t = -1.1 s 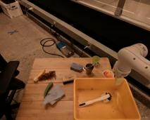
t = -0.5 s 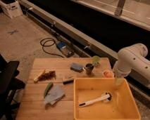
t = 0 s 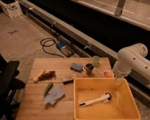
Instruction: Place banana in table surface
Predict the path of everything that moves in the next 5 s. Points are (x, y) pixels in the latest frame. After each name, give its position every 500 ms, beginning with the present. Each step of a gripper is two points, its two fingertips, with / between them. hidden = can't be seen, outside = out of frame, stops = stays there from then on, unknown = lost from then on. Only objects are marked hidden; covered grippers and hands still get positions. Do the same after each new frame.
robot's right gripper: (116, 85)/(112, 71) (116, 85)/(112, 71) (115, 83)/(111, 69) (101, 76)/(95, 63) (85, 77)/(77, 65) (82, 77)/(74, 65) (78, 72)/(70, 60) (62, 66)/(53, 55) (47, 64)/(36, 55) (44, 64)/(34, 55) (44, 66)/(34, 57)

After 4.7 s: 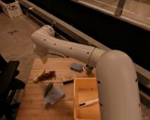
yellow banana: (39, 76) (39, 76) (39, 76) (39, 76) (39, 76) (39, 76) (39, 76) (39, 76) (39, 72) (44, 66) (56, 67)
robot's right gripper: (45, 64)/(34, 55) (42, 69)/(32, 60) (38, 72)/(29, 63) (39, 75)/(31, 67) (41, 75)/(32, 67) (41, 76)/(33, 69) (42, 78)/(35, 72) (40, 76)/(39, 75) (39, 72)/(39, 71) (46, 65)/(45, 64) (58, 66)/(57, 65)

